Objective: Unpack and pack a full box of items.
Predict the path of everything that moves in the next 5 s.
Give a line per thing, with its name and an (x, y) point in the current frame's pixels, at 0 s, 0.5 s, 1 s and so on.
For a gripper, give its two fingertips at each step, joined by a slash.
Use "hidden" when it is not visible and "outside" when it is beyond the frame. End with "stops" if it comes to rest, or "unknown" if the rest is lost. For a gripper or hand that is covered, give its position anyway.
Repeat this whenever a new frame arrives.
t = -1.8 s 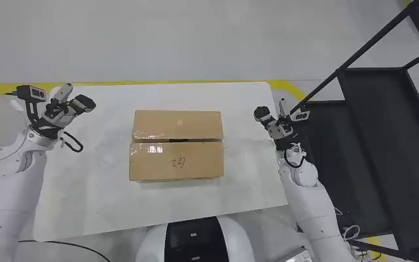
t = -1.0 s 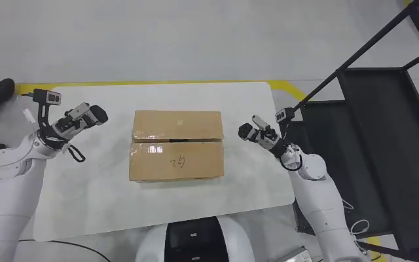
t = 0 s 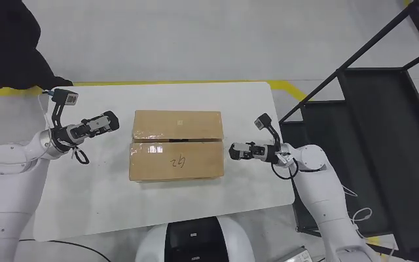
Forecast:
cardboard box: (177, 145) (177, 145) (177, 146) (177, 155) (177, 162) (177, 162) (177, 162) (177, 162) (177, 162) (177, 158) (177, 155)
robot's left gripper: (120, 118)/(107, 120) (120, 118)/(107, 120) (121, 118)/(109, 119) (127, 122)/(116, 123) (127, 124)/(116, 126) (139, 136)/(126, 139) (137, 140)/(123, 136) (138, 140)/(121, 134) (137, 147)/(120, 138) (144, 131)/(119, 119) (151, 111)/(123, 95)
robot's right gripper: (235, 146)/(230, 151) (226, 148)/(222, 150) (228, 152)/(215, 157) (214, 193)/(214, 192) (225, 187)/(217, 188) (249, 159)/(224, 166) (253, 154)/(227, 161) stops

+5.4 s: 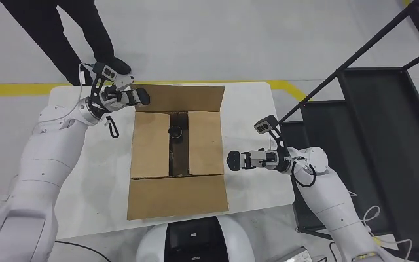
robot's left gripper: (151, 95)/(130, 78) (151, 95)/(131, 78) (151, 82)/(135, 65) (146, 92)/(145, 73) (145, 78)/(134, 62) (142, 101)/(125, 87) (137, 111)/(115, 100) (138, 112)/(116, 100) (140, 112)/(121, 99) (131, 106)/(110, 93) (120, 96)/(89, 84)
robot's right gripper: (253, 154)/(227, 161) (253, 154)/(227, 161) (253, 154)/(227, 161) (253, 154)/(227, 161) (253, 154)/(227, 161) (241, 150)/(220, 159) (192, 158)/(194, 161) (191, 158)/(193, 162) (164, 156)/(177, 159) (154, 163)/(170, 166) (146, 161)/(148, 163)

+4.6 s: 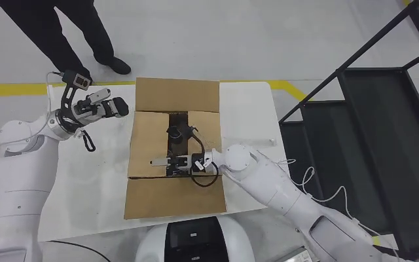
cardboard box: (176, 149) (174, 148) (172, 148) (168, 147) stops
robot's left gripper: (129, 104)/(106, 91) (119, 94)/(86, 83) (128, 97)/(90, 86) (123, 99)/(114, 84) (115, 118)/(109, 99) (127, 128)/(125, 108) (133, 105)/(121, 90) (179, 127)/(185, 117) (192, 126)/(200, 119) (214, 122)/(209, 106) (230, 127)/(227, 111)
robot's right gripper: (151, 162)/(165, 168) (140, 165)/(141, 165) (118, 179)/(123, 174) (128, 175)/(129, 171) (185, 145)/(171, 145) (203, 144)/(186, 142) (209, 144)/(192, 141) (220, 138)/(205, 139) (228, 139)/(213, 140) (226, 166)/(210, 164) (230, 169)/(219, 167)

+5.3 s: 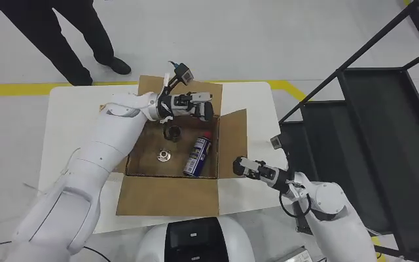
robot's left gripper: (215, 112)/(209, 96) (161, 95)/(149, 89) (127, 91)/(111, 85) (113, 87)/(96, 85) (122, 93)/(107, 92) (118, 94)/(105, 89) (84, 118)/(74, 108) (97, 133)/(95, 120) (107, 129)/(105, 122) (111, 122)/(111, 122) (94, 122)/(94, 122)
robot's right gripper: (242, 161)/(234, 164) (231, 151)/(235, 162) (220, 144)/(225, 152) (188, 152)/(201, 147) (178, 145)/(207, 150) (176, 149)/(206, 155) stops

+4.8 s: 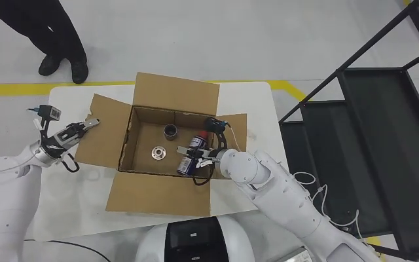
cardboard box: (165, 143) (167, 148) (167, 148) (167, 148) (167, 148) (169, 150) (172, 151) (175, 152) (178, 154) stops
blue spray can with red cap: (193, 154) (192, 155) (194, 155) (194, 155) (194, 155) (195, 155) (197, 157) (199, 157) (202, 157) stops
dark metal sleeve: (170, 132) (170, 135) (170, 135) (170, 135) (170, 135) (172, 136) (174, 137) (175, 138) (177, 139) stops
silver metal flange: (158, 153) (160, 157) (160, 157) (160, 157) (160, 157) (162, 159) (164, 159) (166, 160) (168, 162) stops
robot's left gripper: (100, 119)/(100, 119) (99, 131)/(97, 130) (83, 131)/(66, 123) (76, 106)/(56, 112) (82, 105)/(59, 112) stops
robot's right gripper: (176, 149)/(205, 155) (176, 149)/(206, 155) (176, 149)/(206, 155) (176, 149)/(206, 155) (176, 149)/(205, 156) (174, 150)/(205, 159) (178, 155)/(212, 158) (183, 151)/(217, 156) (183, 152)/(217, 155) (185, 153)/(218, 157) (187, 153)/(216, 157)

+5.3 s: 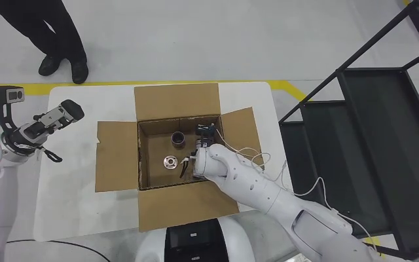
blue spray can with red cap: (202, 156) (193, 148) (200, 142) (218, 137) (224, 135) (266, 117) (305, 111) (313, 116) (312, 117) (312, 121) (311, 128)
robot's right gripper: (192, 154)/(211, 156) (182, 149)/(201, 151) (175, 139)/(193, 136) (213, 131)/(221, 128) (217, 134)/(222, 130) (248, 114)/(249, 112) (311, 104)/(312, 108) (307, 109)/(310, 114) (307, 109)/(310, 114) (305, 111)/(309, 115) (296, 129)/(307, 129)

